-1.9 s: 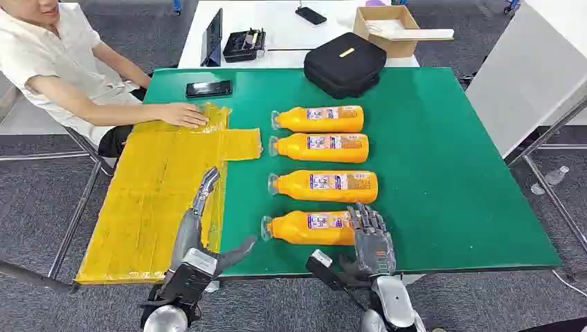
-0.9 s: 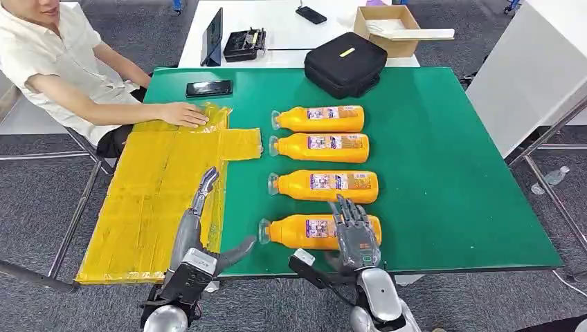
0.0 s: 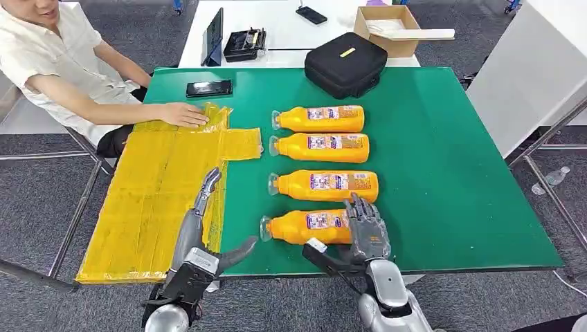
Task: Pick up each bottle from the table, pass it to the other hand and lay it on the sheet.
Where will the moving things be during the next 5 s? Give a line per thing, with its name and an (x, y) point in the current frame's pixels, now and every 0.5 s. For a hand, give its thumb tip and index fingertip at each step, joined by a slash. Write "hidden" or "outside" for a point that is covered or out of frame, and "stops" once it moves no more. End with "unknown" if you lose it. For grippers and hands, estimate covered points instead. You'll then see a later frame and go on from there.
orange detergent bottle: (321, 227) (321, 216) (323, 211) (315, 200) (306, 191) (291, 186) (276, 190) (260, 196) (244, 202) (238, 206) (234, 210)
left robot hand: (256, 238)/(219, 170) (258, 237)/(222, 167) (256, 234)/(218, 166) (254, 232)/(224, 184) (257, 234)/(228, 188) (257, 233)/(230, 184) (256, 230)/(229, 179) (255, 227)/(228, 175) (254, 224)/(227, 171) (251, 219)/(231, 176) (248, 215)/(238, 184)
right robot hand: (338, 247)/(347, 201) (335, 236)/(347, 202) (349, 237)/(356, 203) (332, 230)/(343, 193) (320, 221)/(334, 182) (309, 216)/(322, 175) (296, 220)/(307, 178) (282, 226)/(291, 184) (269, 232)/(276, 189) (261, 236)/(268, 194) (256, 240)/(262, 199)

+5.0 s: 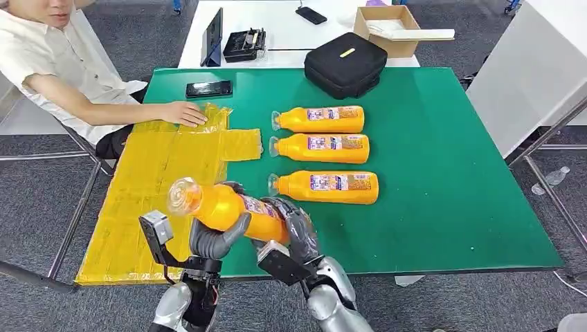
orange detergent bottle: (234, 210) (227, 207) (221, 205) (192, 193) (163, 187) (172, 204) (167, 213) (165, 215) (165, 215) (167, 214) (171, 213)
left robot hand: (248, 215)/(238, 184) (246, 213)/(231, 181) (245, 211)/(224, 177) (204, 217)/(198, 165) (191, 209)/(187, 160) (199, 221)/(198, 179) (193, 228)/(191, 187) (191, 229)/(189, 188) (191, 229)/(189, 187) (195, 229)/(193, 183) (201, 229)/(201, 181)
right robot hand: (256, 240)/(262, 199) (254, 250)/(266, 199) (251, 260)/(270, 199) (276, 240)/(304, 184) (290, 225)/(324, 173) (295, 224)/(329, 172) (298, 223)/(334, 172) stops
human hand (seated person's right) on the left: (199, 108)/(207, 118) (199, 108)/(207, 118) (199, 108)/(207, 118) (204, 105)/(208, 118) (228, 102)/(233, 112) (236, 100)/(241, 109) stops
human hand (seated person's left) on the right: outside outside outside outside (138, 7)/(127, 1) (160, 6)/(155, 0) (165, 7)/(162, 0) stops
bystander's hand: outside outside outside outside (582, 182)/(573, 199) (562, 188)/(551, 210) (545, 197)/(533, 218) (543, 204)/(528, 221) (548, 210)/(531, 226) (553, 209)/(536, 224) (556, 208)/(539, 223)

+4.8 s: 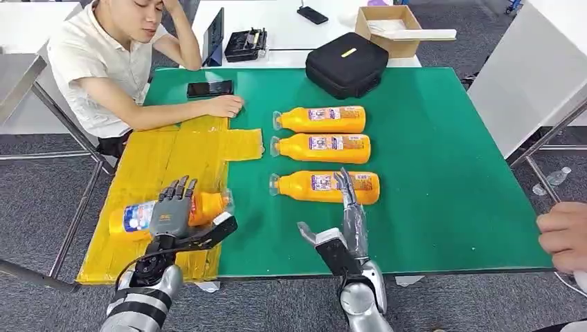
orange detergent bottle: (169, 214) (174, 211) (180, 209) (182, 210) (181, 213) (181, 214) (181, 214) (180, 213) (182, 182) (187, 119) (189, 117)
orange detergent bottle: (326, 186) (327, 188) (329, 189) (329, 189) (329, 188) (330, 188) (342, 199) (356, 213) stops
left robot hand: (198, 228)/(195, 180) (207, 231)/(209, 182) (215, 233)/(222, 185) (230, 227)/(235, 178) (249, 217)/(249, 165) (261, 216)/(240, 156) (261, 223)/(228, 164) (261, 229)/(229, 175) (270, 241)/(245, 183) (275, 245)/(251, 185) (276, 246)/(252, 186)
right robot hand: (300, 224)/(336, 173) (297, 225)/(331, 174) (294, 226)/(327, 176) (294, 228)/(327, 178) (297, 230)/(331, 180) (320, 229)/(346, 179) (351, 237)/(365, 188) (368, 248)/(379, 199) (375, 245)/(380, 194) (371, 237)/(379, 188) (366, 233)/(373, 185)
human hand (seated person's right) on the left: (238, 99)/(242, 108) (239, 101)/(244, 111) (241, 104)/(246, 113) (242, 103)/(246, 112) (241, 100)/(245, 109) (259, 128)/(260, 142) (295, 183)/(293, 206) (272, 197)/(273, 217) (220, 168)/(219, 180) (227, 115)/(216, 128) (229, 123)/(224, 134)
human hand (seated person's left) on the right: (166, 9)/(162, 0) (169, 11)/(163, 1) (173, 12)/(164, 2) (172, 11)/(164, 1) (169, 8)/(164, 0) (160, 9)/(154, 1) (164, 14)/(160, 2) (175, 16)/(171, 2) outside (136, 14)/(140, 2) (139, 15)/(142, 2)

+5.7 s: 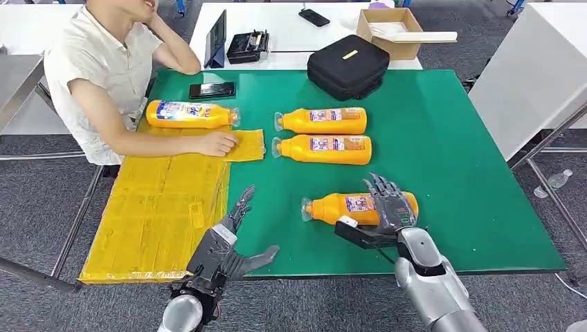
orange detergent bottle: (361, 209) (361, 210) (361, 211) (362, 211) (369, 215) (368, 210) (366, 205) (363, 205) (359, 209) (355, 212) (345, 211)
right robot hand: (360, 228)/(365, 180) (371, 234)/(373, 187) (380, 239)/(380, 193) (384, 242)/(382, 195) (389, 244)/(391, 199) (386, 235)/(392, 192) (383, 226)/(394, 185) (380, 226)/(391, 186) (378, 231)/(387, 194) (375, 236)/(382, 202) (367, 238)/(371, 203)
human hand (seated person's left) on the right: (142, 16)/(146, 3) (141, 13)/(138, 2) (140, 10)/(132, 1) (143, 12)/(135, 3) (150, 7)/(146, 0) (155, 8)/(151, 0) (160, 9)/(157, 0) (164, 11)/(161, 1) (168, 13)/(165, 1) (173, 16)/(168, 2) (175, 19)/(171, 5)

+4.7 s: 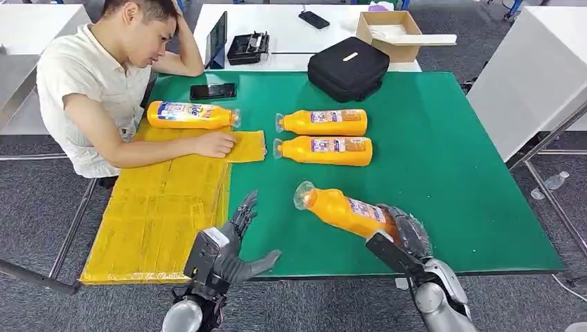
orange detergent bottle: (353, 214) (328, 203) (285, 182) (249, 187) (243, 193) (240, 198) (241, 202) (241, 205) (233, 208) (232, 205) (230, 202)
left robot hand: (280, 251)/(256, 192) (276, 249)/(254, 191) (267, 242)/(249, 191) (264, 236)/(245, 186) (260, 230)/(237, 179) (255, 225)/(230, 170) (250, 221)/(225, 164) (247, 218)/(223, 162) (246, 215)/(225, 164) (247, 214)/(229, 169) (249, 211)/(231, 173)
right robot hand: (374, 238)/(380, 205) (348, 232)/(355, 194) (302, 217)/(313, 173) (273, 222)/(282, 174) (269, 227)/(276, 179) (266, 232)/(273, 185) (266, 235)/(274, 191) (265, 239)/(272, 194) (258, 240)/(265, 195) (255, 238)/(262, 195) (253, 246)/(264, 197)
human hand (seated person's left) on the right: (174, 17)/(170, 3) (176, 20)/(171, 5) (177, 22)/(172, 6) (179, 24)/(174, 7) (173, 16)/(169, 3) (169, 10)/(165, 0) (167, 9)/(163, 0) (165, 9)/(161, 0) (160, 11)/(155, 0) (150, 14)/(147, 2) (140, 13)/(135, 3)

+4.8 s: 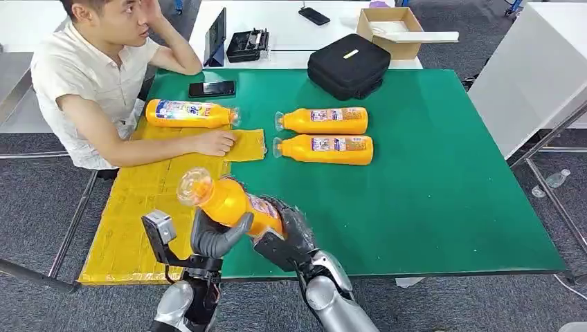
orange detergent bottle: (233, 205) (225, 197) (209, 192) (193, 186) (179, 190) (165, 200) (151, 210) (163, 209) (183, 210) stops
left robot hand: (250, 215)/(235, 177) (246, 205)/(225, 168) (234, 205)/(220, 164) (222, 204)/(215, 160) (210, 208)/(206, 165) (197, 217)/(194, 175) (184, 225)/(182, 185) (195, 226)/(194, 187) (219, 227)/(225, 182) (222, 226)/(227, 182) (246, 231)/(248, 184)
right robot hand: (254, 238)/(261, 197) (252, 257)/(267, 197) (270, 245)/(289, 190) (288, 233)/(312, 182) (305, 227)/(333, 177) (320, 226)/(353, 174) (336, 224)/(372, 171) (334, 225)/(371, 172) (330, 219)/(364, 168) (333, 218)/(368, 168) (336, 220)/(372, 171)
human hand (seated person's left) on the right: (144, 17)/(138, 5) (134, 8)/(129, 0) (142, 35)/(147, 31) (151, 63)/(164, 62) (154, 74)/(171, 75) stops
bystander's hand: outside outside outside (573, 161)/(562, 181) (574, 160)/(562, 179) (576, 159)/(561, 175) (577, 157)/(559, 172) (580, 173)/(568, 183) (574, 172)/(561, 183) outside outside

